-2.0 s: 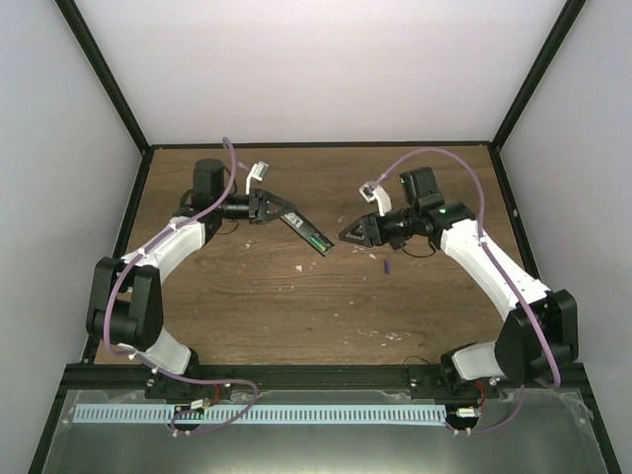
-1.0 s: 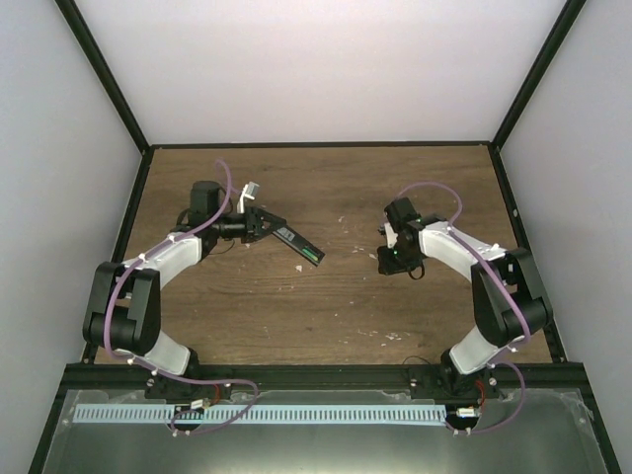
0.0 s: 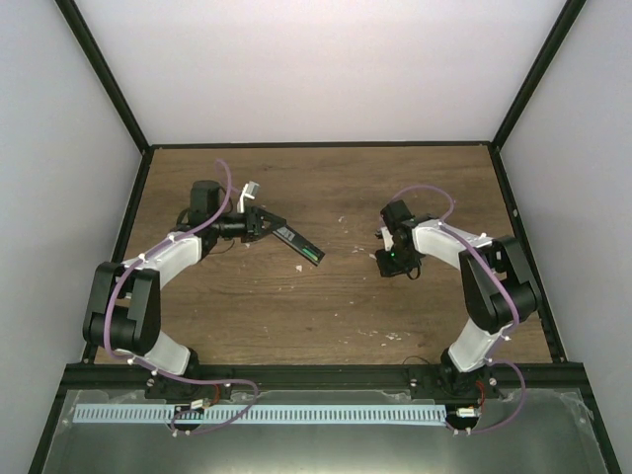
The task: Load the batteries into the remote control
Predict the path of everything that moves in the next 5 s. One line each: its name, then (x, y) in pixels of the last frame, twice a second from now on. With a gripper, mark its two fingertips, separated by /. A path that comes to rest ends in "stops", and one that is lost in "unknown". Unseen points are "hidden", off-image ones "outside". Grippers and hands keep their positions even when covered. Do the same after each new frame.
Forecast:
black remote control: (297, 243) (298, 242) (302, 263) (309, 268) (311, 270) (311, 268) (312, 268) (313, 268) (317, 266) (318, 262) (319, 256)
purple battery: hidden hidden hidden (340, 265) (329, 275) (328, 276) (328, 276) (329, 276) (332, 278) (332, 272) (333, 266)
robot's left gripper: (285, 224)/(286, 223) (285, 223)/(286, 222) (291, 245)/(292, 244) (298, 249)/(299, 248) (302, 249)/(303, 248) (303, 246)/(304, 245) (304, 246)/(305, 246) (305, 246)/(306, 245) (306, 246)/(307, 245) (307, 241)/(308, 239) (306, 234)/(306, 232)
robot's right gripper: (386, 272)/(392, 271) (388, 271)/(390, 271) (371, 260)/(372, 260) (345, 270)/(345, 270) (337, 282)/(337, 282) (336, 284)/(337, 284) (336, 283)/(337, 282) (334, 280)/(338, 278) (325, 265)/(335, 259) (340, 235)/(352, 229) (338, 247)/(348, 246)

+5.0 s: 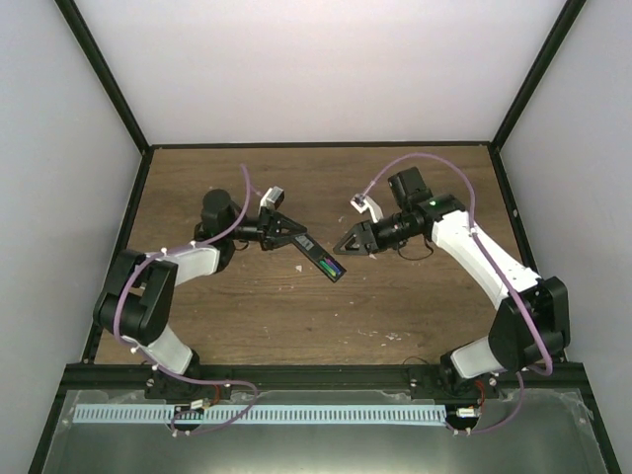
robot's right gripper: (338, 249)/(347, 248) (335, 253)/(342, 253) (336, 256)/(340, 258) (337, 263)/(341, 265) (335, 266)/(338, 267) (333, 267)/(335, 268) (331, 268)/(333, 269) (329, 267)/(330, 268) (327, 266)/(328, 267) (328, 267)/(328, 267) (340, 249)/(343, 248)

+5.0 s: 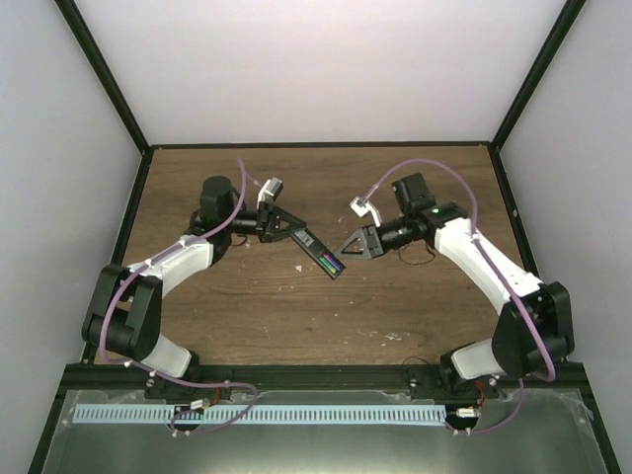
black remote control: (317, 252) (314, 258) (312, 257) (309, 255) (305, 250) (298, 262) (296, 270) stops
purple battery: (331, 262) (328, 268) (326, 267) (323, 264) (319, 260) (313, 270) (311, 276) (312, 276) hidden hidden hidden
black battery cover: hidden (394, 239) (394, 239) (394, 239) (393, 239) (372, 244) (349, 245) (325, 261) (315, 274) (312, 276) (311, 277)
robot's left gripper: (306, 228)/(306, 226) (303, 235)/(304, 234) (301, 234)/(302, 233) (301, 229)/(302, 228) (294, 229)/(295, 228) (283, 248)/(285, 246) (283, 254)/(285, 253) stops
robot's right gripper: (338, 252)/(341, 251) (378, 229)/(395, 226) (396, 241)/(415, 238) (394, 245)/(413, 241) (395, 245)/(407, 242) (389, 245)/(398, 242) (352, 254)/(359, 249) (331, 270)/(336, 263) (319, 281)/(324, 273) stops

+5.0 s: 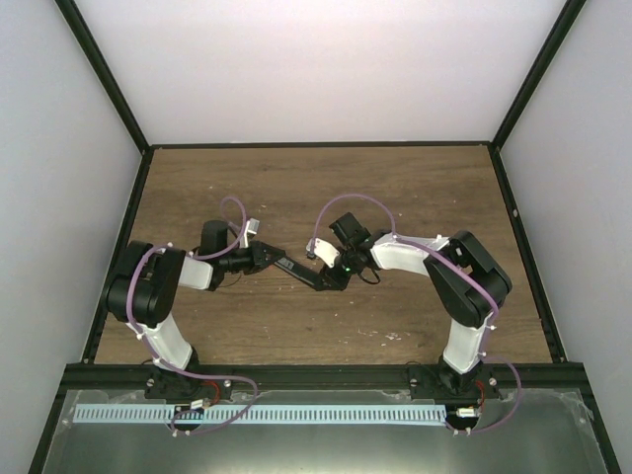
black remote control: (297, 270) (297, 270) (297, 270) (297, 270) (297, 270) (296, 270) (295, 269) (294, 268) (294, 268) (296, 270) (307, 282)
black battery cover: (311, 277) (310, 278) (310, 278) (310, 279) (309, 279) (309, 279) (308, 279) (307, 278) (306, 277) (309, 280) (319, 294)
robot's left gripper: (282, 254)/(284, 253) (282, 254)/(283, 253) (282, 254)/(283, 253) (282, 254)/(284, 253) (282, 254)/(283, 253) (281, 253)/(283, 252) (280, 253)/(281, 252) (283, 251)/(284, 250) (284, 250)/(285, 249) (285, 249)/(286, 248) (298, 259)/(299, 258)
robot's right gripper: (317, 285)/(321, 277) (316, 286)/(320, 278) (315, 287)/(320, 276) (313, 286)/(320, 272) (313, 282)/(317, 272) (312, 281)/(315, 274) (309, 279)/(312, 273) (309, 277)/(311, 272) (308, 276)/(311, 271) (307, 274)/(310, 269) (300, 239)/(306, 226)

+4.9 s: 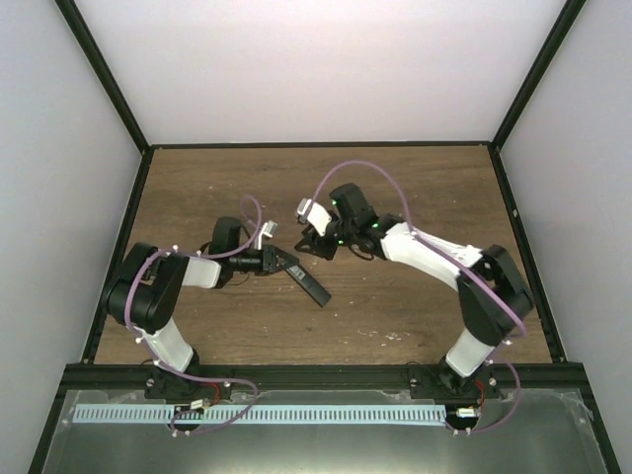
black remote control: (307, 282) (308, 278) (308, 280) (308, 282) (307, 282) (305, 282) (342, 261) (364, 255) (373, 259) stops
black battery cover: (319, 294) (320, 290) (319, 293) (319, 295) (318, 296) (318, 296) (353, 275) hidden (386, 271) stops
robot's left gripper: (297, 261)/(299, 261) (299, 254)/(300, 254) (300, 255)/(301, 256) (301, 256)/(301, 257) (300, 257)/(300, 258) (301, 248)/(302, 252) (275, 227)/(283, 229) (265, 226)/(276, 226) (265, 228)/(276, 228) (266, 229)/(277, 229) (261, 222)/(276, 222)
robot's right gripper: (298, 245)/(304, 234) (317, 267)/(324, 251) (314, 283)/(319, 270) (309, 281)/(310, 278) (308, 282)/(309, 281) (308, 284)/(308, 282) (339, 266)/(341, 264) (371, 253)/(372, 252) (379, 256)/(380, 254) (372, 262)/(379, 255) (356, 248)/(387, 228)

